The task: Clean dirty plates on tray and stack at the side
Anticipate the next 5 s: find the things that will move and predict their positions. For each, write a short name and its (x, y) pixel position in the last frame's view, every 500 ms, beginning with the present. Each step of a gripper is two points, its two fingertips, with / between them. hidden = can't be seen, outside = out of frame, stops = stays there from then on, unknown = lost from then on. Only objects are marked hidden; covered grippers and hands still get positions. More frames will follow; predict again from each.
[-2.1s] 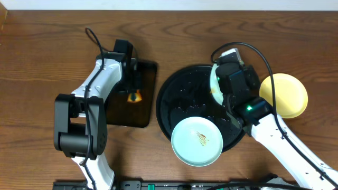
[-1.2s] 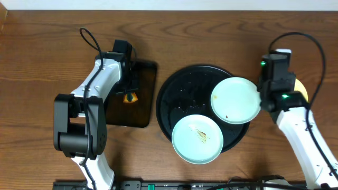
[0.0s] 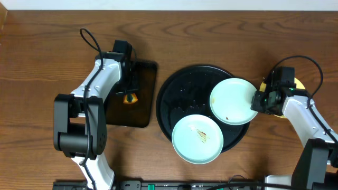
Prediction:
green and yellow sponge: (130, 96) (130, 96) (130, 96) (130, 96) (130, 96) (130, 96) (131, 94) (135, 88) (135, 86) (136, 83) (134, 77)
pale green plate: (234, 101) (250, 96) (282, 96) (286, 96) stops
pale green plate: (198, 139) (198, 139) (198, 139) (198, 139) (198, 139) (197, 137) (198, 126) (205, 109) stops
robot's left gripper: (128, 92)/(129, 92) (127, 92)/(128, 92) (127, 92)/(128, 92) (127, 92)/(128, 92) (127, 92)/(128, 92) (127, 92)/(128, 92) (127, 92)/(129, 92) (133, 83)/(134, 83) (131, 90)/(132, 90) (137, 85)/(138, 85) (132, 78)/(133, 78)
robot's right gripper: (258, 105)/(258, 105) (282, 96)/(282, 96) (307, 99)/(316, 107) (264, 92)/(274, 96) (219, 118)/(230, 118) (219, 137)/(224, 138) (220, 118)/(220, 118) (229, 109)/(229, 109) stops

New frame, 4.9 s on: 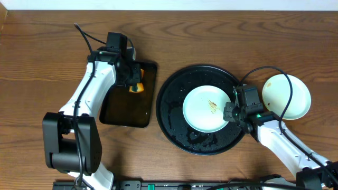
green and yellow sponge: (136, 82) (127, 65) (123, 54) (123, 63) (130, 87) (160, 82) (199, 92) (213, 104) (189, 97) (184, 99) (144, 83)
robot's left gripper: (134, 80)/(135, 80) (124, 63)/(125, 63) (119, 57)/(120, 57) (119, 60)/(120, 60) (128, 90)/(129, 90) (156, 80)/(156, 80) (199, 90)/(200, 90) (214, 106)/(214, 106) (185, 95)/(186, 95) (181, 96)/(182, 96) (140, 78)/(141, 78)
robot's right gripper: (230, 108)/(230, 108) (230, 108)/(230, 108) (226, 106)/(226, 106) (226, 105)/(226, 105) (226, 105)/(226, 105) (226, 105)/(226, 105) (226, 105)/(226, 105) (226, 105)/(226, 105) (224, 106)/(224, 106) (222, 107)/(225, 107) (223, 108)/(225, 108)

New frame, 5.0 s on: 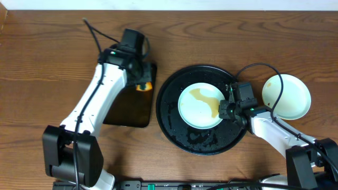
green and yellow sponge: (144, 83) (133, 84) stops
pale green plate: (202, 106) (201, 107) (210, 99) (221, 97) (213, 102) (212, 102) (212, 102) (212, 102) (207, 104) (211, 99) (219, 85)
robot's left gripper: (140, 78)/(141, 78) (129, 80)/(130, 80) stops
robot's right gripper: (223, 108)/(225, 108) (223, 105)/(223, 105) (233, 92)/(233, 92) (241, 80)/(241, 80) (235, 81)/(239, 80) (237, 98)/(243, 98) (230, 107)/(236, 108) (225, 103)/(239, 104) (229, 104)/(229, 104) (235, 94)/(235, 94) (241, 76)/(241, 76)

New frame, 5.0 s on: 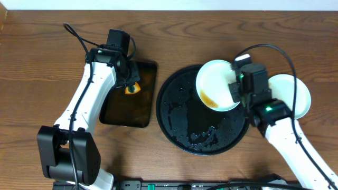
green and yellow sponge: (133, 85) (133, 85) (133, 85) (133, 85) (132, 86) (132, 86) (132, 85) (130, 84) (123, 86) (122, 86) (125, 89)
pale green plate: (219, 85) (212, 84) (214, 80) (244, 76) (266, 80) (276, 89) (280, 92) stops
robot's left gripper: (128, 81)/(129, 81) (128, 81)/(129, 81) (128, 81)/(129, 81) (128, 81)/(129, 81) (128, 81)/(129, 81) (128, 81)/(129, 81) (128, 82)/(129, 82) (125, 77)/(127, 77) (122, 82)/(123, 82) (119, 82)/(120, 82) (123, 86)/(125, 86)
robot's right gripper: (241, 76)/(241, 76) (225, 71)/(225, 71) (227, 70)/(227, 70) (263, 72)/(263, 72) (320, 91)/(320, 91) (309, 98)/(309, 99) (290, 94)/(300, 99) (257, 74)/(278, 77) (250, 80)/(276, 81) stops

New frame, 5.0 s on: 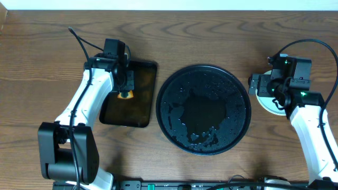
robot's left gripper: (123, 86)/(125, 86) (117, 83)/(132, 83) (109, 86)/(129, 85) (96, 95)/(118, 92) (86, 114)/(110, 111) stops
robot's right gripper: (250, 80)/(276, 81) (249, 78)/(275, 79) (234, 80)/(260, 78) (244, 89)/(273, 87) (253, 100)/(285, 98) (251, 113)/(282, 112) (258, 102)/(292, 100) (256, 104)/(291, 101) (246, 109)/(275, 107) stops

